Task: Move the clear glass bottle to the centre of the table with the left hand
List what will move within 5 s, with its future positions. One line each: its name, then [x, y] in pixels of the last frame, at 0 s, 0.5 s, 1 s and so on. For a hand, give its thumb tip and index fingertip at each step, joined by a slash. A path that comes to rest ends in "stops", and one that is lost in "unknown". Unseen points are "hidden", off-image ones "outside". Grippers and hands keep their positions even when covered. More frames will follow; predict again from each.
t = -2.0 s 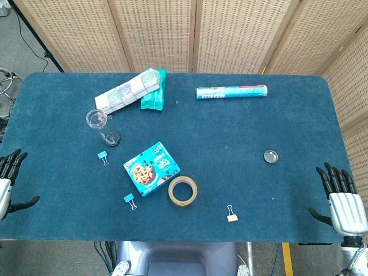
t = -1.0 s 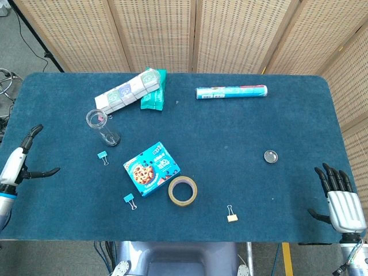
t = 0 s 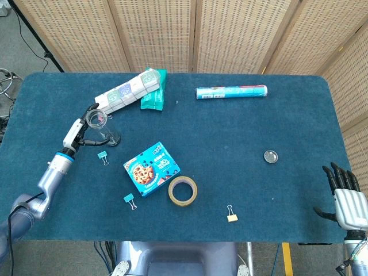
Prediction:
clear glass bottle: [103, 128] [105, 127] [111, 124] [137, 116] [173, 118] [183, 130] [187, 137] [186, 140] [182, 139] stops
left robot hand: [109, 140]/[98, 104] [112, 132]/[104, 103] [118, 129]/[116, 105] [145, 122]/[144, 96] [182, 125]/[184, 99] [192, 137]/[194, 113] [195, 144]/[197, 116] [193, 147]/[193, 113] [178, 138]/[178, 103] [152, 132]/[152, 92] [87, 143]/[86, 108]
right robot hand: [314, 208]/[323, 167] [315, 207]/[325, 166] [316, 207]/[326, 166] [317, 207]/[328, 166] [320, 207]/[332, 167] [321, 207]/[333, 167] [322, 206]/[335, 166] [321, 206]/[335, 166] [318, 207]/[329, 166] [317, 207]/[327, 167] [311, 197]/[316, 155]

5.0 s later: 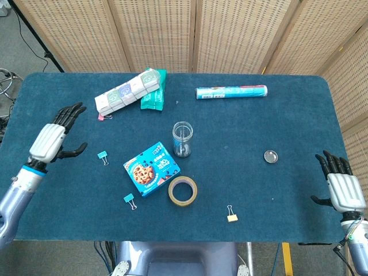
small round metal strainer: [271, 156] [271, 156] [271, 156] [271, 156] [271, 156] [271, 156] [271, 156] [269, 153] [263, 144] [242, 125] [206, 122]
left robot hand: [87, 143]/[86, 108] [44, 165]/[37, 130] [35, 171]/[26, 134] stops
right robot hand: [311, 197]/[316, 155] [286, 184]/[284, 151] [276, 170]/[273, 147] [272, 164]/[270, 145] [271, 162]/[269, 146] [270, 161]/[269, 148] [269, 159]/[269, 149] [269, 156]/[269, 147] [265, 148]/[263, 138] [244, 129]/[241, 119] [208, 126]/[204, 116]

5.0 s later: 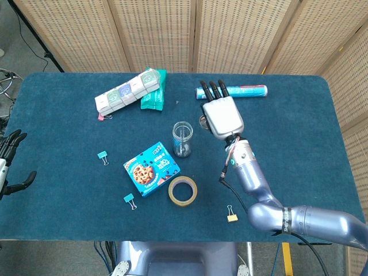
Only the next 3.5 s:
small round metal strainer: [206, 122] [183, 125] [183, 128] [182, 130] stops
right robot hand: [208, 126]/[204, 116] [185, 129]/[180, 118] [185, 131]/[179, 120] [183, 133]/[177, 123] [182, 134]/[177, 124] [184, 135]/[176, 119] [184, 138]/[171, 113] [208, 137]/[192, 101]

